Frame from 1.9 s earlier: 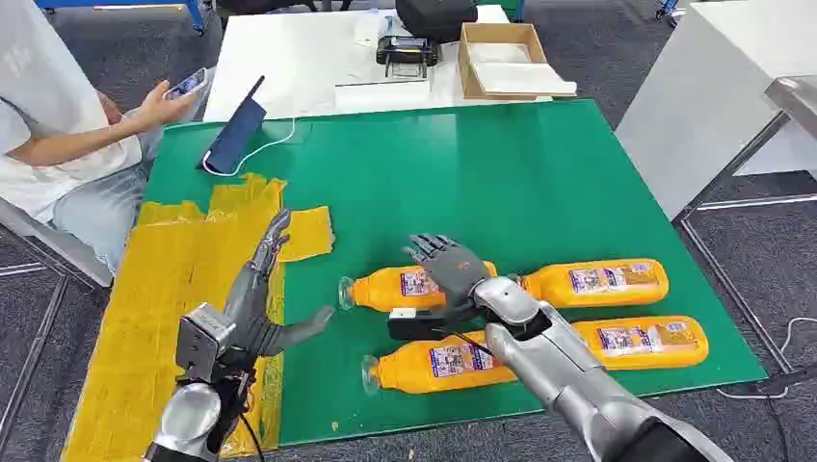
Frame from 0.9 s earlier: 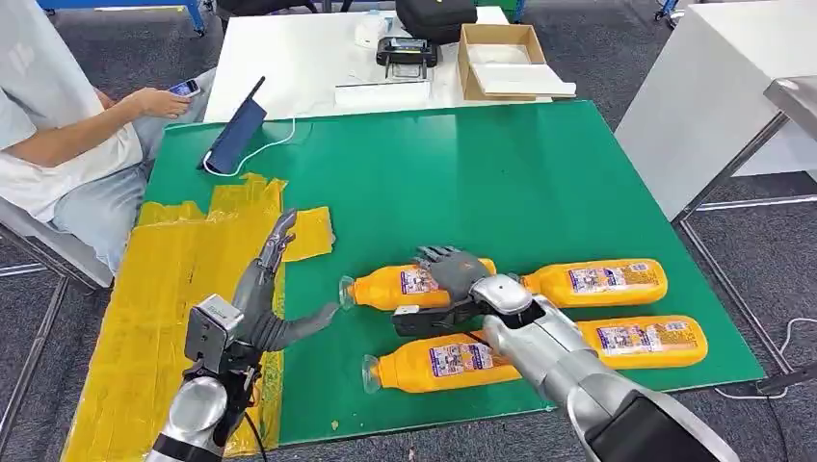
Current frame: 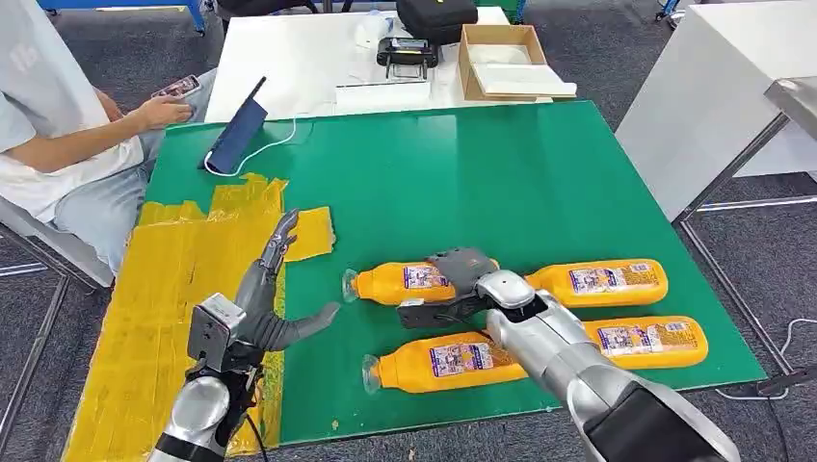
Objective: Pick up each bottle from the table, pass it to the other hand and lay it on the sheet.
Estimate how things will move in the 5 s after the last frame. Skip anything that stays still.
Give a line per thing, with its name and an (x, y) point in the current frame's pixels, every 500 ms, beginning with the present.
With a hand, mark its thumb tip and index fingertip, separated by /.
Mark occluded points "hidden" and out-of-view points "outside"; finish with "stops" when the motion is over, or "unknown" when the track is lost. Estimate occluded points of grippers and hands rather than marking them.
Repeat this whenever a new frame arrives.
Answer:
orange juice bottle: (425, 281) (428, 267) (430, 253) (461, 245) (403, 264) (370, 279) (360, 288) (363, 294) (367, 300) (366, 300) (352, 285)
left robot hand: (338, 305)/(296, 212) (349, 312)/(312, 214) (361, 319)/(327, 216) (370, 320)/(343, 216) (377, 317)/(349, 226) (381, 316)/(363, 222) (383, 316)/(375, 214) (385, 316)/(380, 227) (387, 317)/(387, 246) (387, 317)/(387, 246) (373, 304)/(370, 234)
right robot hand: (437, 304)/(428, 259) (430, 298)/(440, 251) (424, 292)/(452, 242) (433, 285)/(485, 245) (392, 313)/(430, 259) (366, 331)/(398, 271) (356, 337)/(387, 278) (354, 339)/(389, 284) (353, 343)/(393, 291) (353, 343)/(393, 291) (357, 336)/(383, 258)
person's right hand: (176, 96)/(192, 108) (170, 92)/(188, 104) (164, 88)/(184, 99) (163, 89)/(183, 98) (163, 117)/(176, 125) (160, 138)/(171, 145) (156, 149)/(168, 156) stops

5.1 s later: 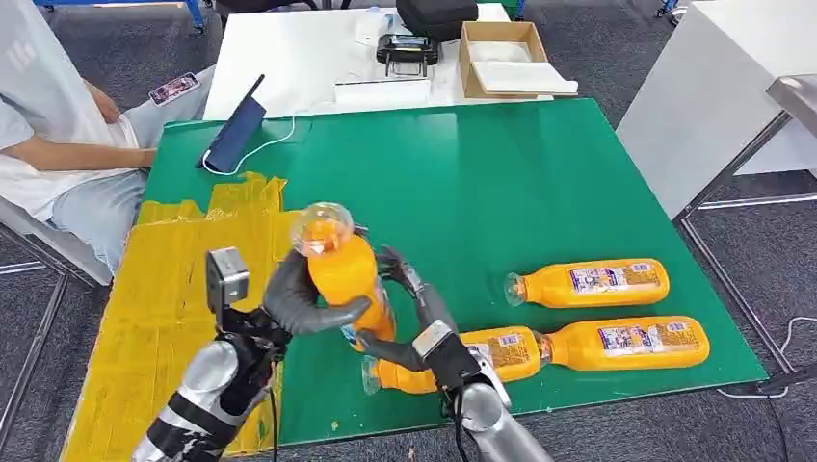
orange juice bottle: (349, 281) (213, 236) (181, 227) (181, 233) (235, 282) (262, 307) (263, 305) (260, 294) (268, 259) stops
smartphone: (174, 88) (174, 88) (174, 88) (174, 88) (174, 86) (175, 90) (163, 119) (124, 190) (130, 188) stops
left robot hand: (369, 301)/(366, 231) (249, 249)/(221, 207) (220, 238)/(186, 201) (227, 252)/(203, 194) (269, 305)/(279, 252) (289, 329)/(315, 282) (293, 328)/(314, 276) (301, 320)/(301, 248) (306, 315)/(301, 244) (320, 310)/(290, 226) (286, 290)/(231, 200)
right robot hand: (357, 334)/(380, 250) (418, 313)/(471, 212) (434, 307)/(495, 203) (441, 303)/(508, 200) (431, 295)/(497, 188) (422, 291)/(487, 181) (421, 292)/(483, 182) (419, 294)/(481, 184) (419, 294)/(481, 186) (406, 333)/(430, 234) (444, 370)/(438, 286)
person's right hand: (156, 149)/(168, 156) (156, 149)/(168, 156) (156, 149)/(168, 156) (156, 149)/(168, 156) (150, 101)/(179, 111) (167, 86)/(187, 90) (154, 121)/(176, 125) (117, 184)/(139, 194) (139, 175)/(138, 200) (148, 172)/(139, 202) (128, 188)/(135, 209)

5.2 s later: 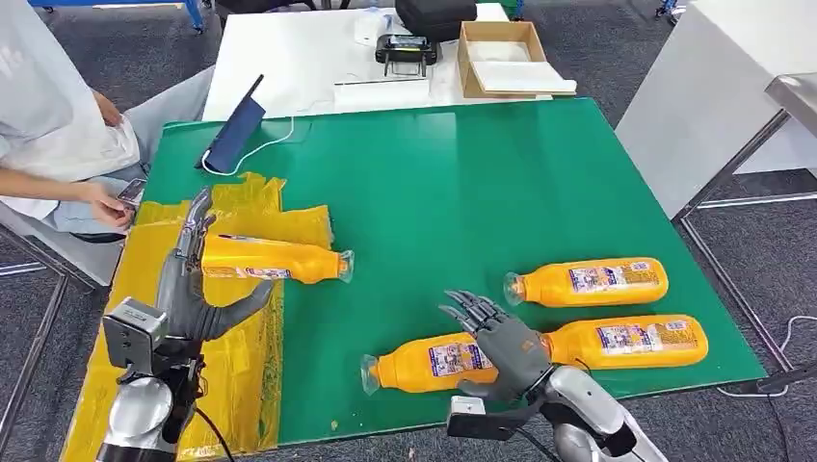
orange juice bottle: (456, 361) (461, 356) (454, 340) (453, 337) (442, 324) (434, 301) (448, 281) (440, 263) (399, 268) (360, 286) (334, 298)
left robot hand: (272, 282)/(208, 190) (273, 281)/(208, 189) (277, 280)/(216, 187) (281, 280)/(222, 187) (286, 287)/(229, 194) (296, 300)/(244, 206) (314, 315)/(276, 217) (343, 334)/(328, 230) (354, 331)/(341, 230) (357, 328)/(344, 226) (356, 333)/(348, 227)
right robot hand: (460, 384)/(440, 306) (475, 388)/(457, 318) (478, 376)/(458, 314) (476, 364)/(458, 309) (463, 355)/(453, 297) (450, 341)/(457, 275) (453, 324)/(473, 258) (434, 306)/(464, 242) (397, 311)/(426, 248) (368, 330)/(384, 263) (347, 347)/(357, 275)

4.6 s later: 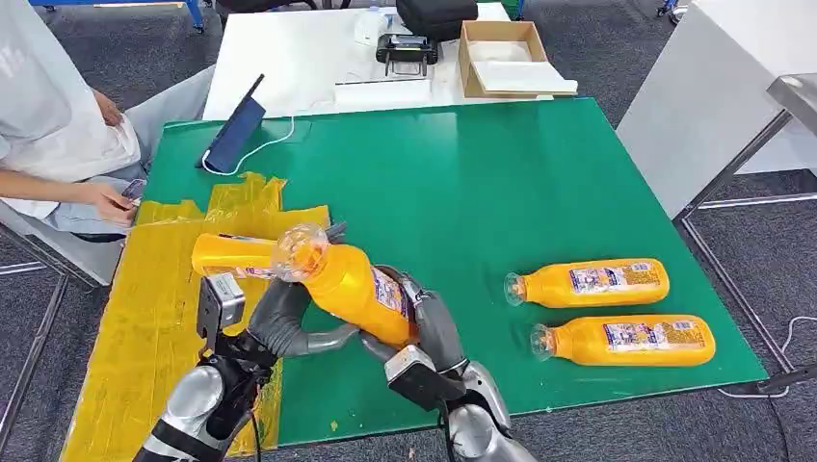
orange juice bottle: (268, 259) (268, 259) (268, 259) (268, 259) (268, 259) (268, 259) (268, 259) (267, 259) (267, 257) (270, 250) (273, 242)
orange juice bottle: (352, 290) (329, 300) (323, 301) (321, 301) (311, 290) (295, 274) (268, 272) (235, 279) (213, 286) (237, 294) (261, 302)
left robot hand: (357, 328)/(345, 225) (356, 334)/(349, 227) (352, 333)/(359, 254) (351, 334)/(351, 263) (345, 319)/(336, 256) (309, 311)/(314, 241) (274, 314)/(292, 246) (249, 317)/(273, 262) (234, 320)/(262, 274) (255, 322)/(284, 273) (277, 325)/(306, 272)
right robot hand: (363, 334)/(375, 267) (343, 350)/(352, 277) (338, 352)/(345, 276) (336, 354)/(348, 278) (337, 358)/(360, 263) (357, 345)/(399, 237) (377, 329)/(432, 221) (391, 320)/(452, 213) (402, 313)/(468, 207) (402, 316)/(467, 211) (402, 319)/(465, 215)
person's right hand: (133, 203)/(134, 214) (131, 203)/(134, 214) (131, 203)/(134, 214) (130, 197)/(134, 213) (131, 189)/(137, 205) (134, 185)/(140, 200) (134, 185)/(140, 201) (134, 186)/(139, 203) (140, 188)/(145, 203) (169, 195)/(178, 196) (198, 203)/(212, 189)

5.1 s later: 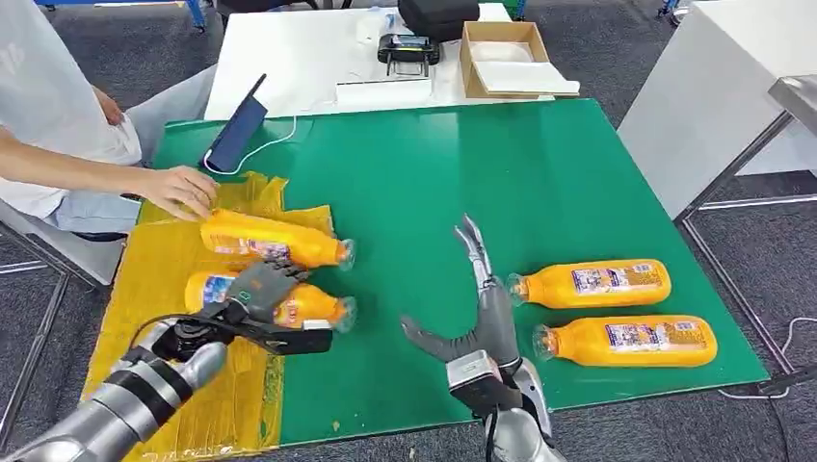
orange juice bottle: (273, 240) (263, 181) (256, 132) (266, 120) (275, 108) (282, 101) stops
orange juice bottle: (266, 304) (297, 307) (322, 309) (322, 309) (322, 309) (322, 301) (312, 246) (288, 140) stops
left robot hand: (281, 325)/(310, 272) (304, 310)/(308, 241) (321, 298)/(303, 215) (318, 301)/(289, 213) (315, 304)/(274, 211) (312, 306)/(267, 209) (312, 304)/(269, 208) (314, 300)/(272, 204) (322, 298)/(283, 202) (330, 297)/(293, 200) (337, 295)/(301, 200)
right robot hand: (402, 319)/(465, 216) (413, 324)/(463, 230) (432, 326)/(470, 241) (482, 319)/(511, 239) (532, 311)/(551, 237) (563, 305)/(579, 236) (568, 302)/(585, 238) (574, 296)/(587, 244) (578, 293)/(585, 242) (582, 290)/(582, 241) (587, 286)/(590, 245)
person's right hand: (204, 204)/(218, 188) (218, 158)/(247, 172) (228, 132)/(265, 170) (222, 186)/(241, 221) (216, 240)/(218, 273) (231, 267)/(230, 295) (264, 231)/(283, 251) (274, 158)/(320, 172) (195, 143)/(232, 157) (116, 128)/(143, 143) (54, 138)/(92, 154)

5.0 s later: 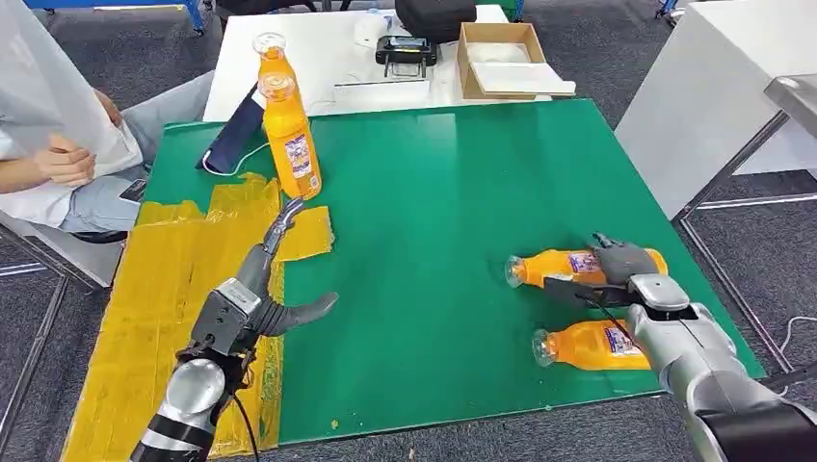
orange juice bottle: (591, 269) (590, 268) (572, 243) (540, 221) (518, 214) (472, 230) (409, 259) (381, 276) (375, 282) (369, 288) (368, 291)
left robot hand: (337, 295)/(301, 200) (338, 296)/(304, 199) (338, 296)/(304, 200) (354, 308)/(325, 209) (364, 316)/(339, 213) (369, 315)/(343, 211) (371, 313)/(344, 208) (374, 319)/(351, 211) (377, 328)/(360, 216) (380, 336)/(370, 221) (382, 339)/(376, 226)
right robot hand: (587, 286)/(590, 245) (590, 285)/(588, 246) (572, 267)/(572, 221) (524, 242)/(554, 203) (484, 238)/(529, 204) (434, 260)/(475, 227) (377, 300)/(412, 255) (354, 322)/(387, 269) (350, 326)/(383, 274) (346, 330)/(378, 279) (345, 332)/(378, 281)
person's right hand: (54, 138)/(92, 154) (121, 189)/(129, 225) (135, 175)/(137, 209) (144, 176)/(139, 198) (140, 182)/(139, 202) (136, 188)/(139, 208) stops

